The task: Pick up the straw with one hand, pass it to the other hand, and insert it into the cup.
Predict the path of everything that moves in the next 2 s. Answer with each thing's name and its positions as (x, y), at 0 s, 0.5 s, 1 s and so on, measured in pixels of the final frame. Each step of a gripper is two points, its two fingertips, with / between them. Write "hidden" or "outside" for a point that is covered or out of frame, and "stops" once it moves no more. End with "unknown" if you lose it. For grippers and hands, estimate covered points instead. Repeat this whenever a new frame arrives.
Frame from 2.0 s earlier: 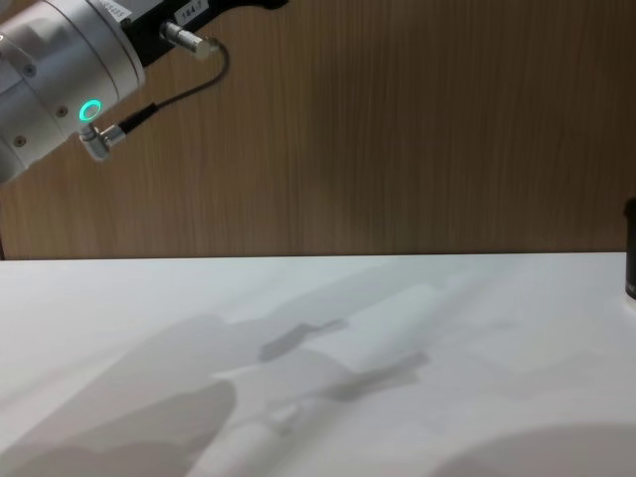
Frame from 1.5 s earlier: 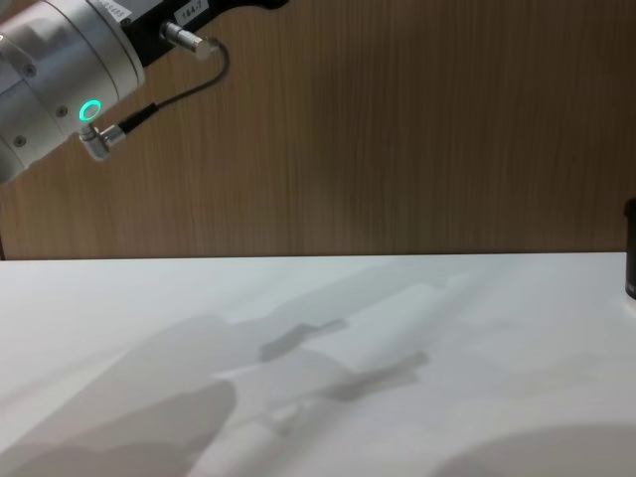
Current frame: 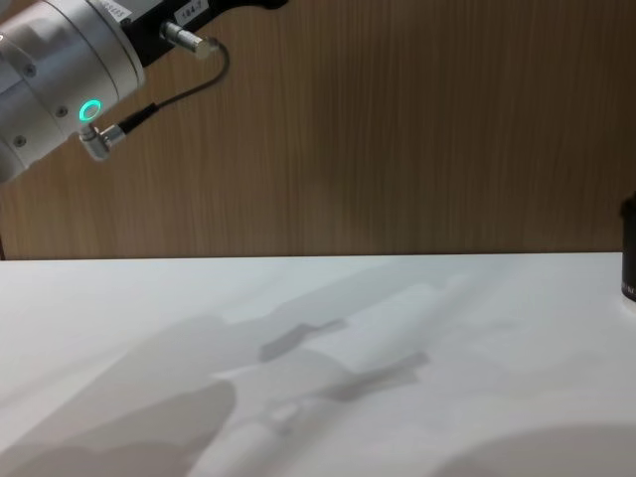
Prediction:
right gripper: outside outside outside (616, 103)/(634, 103) (595, 140)/(634, 137)

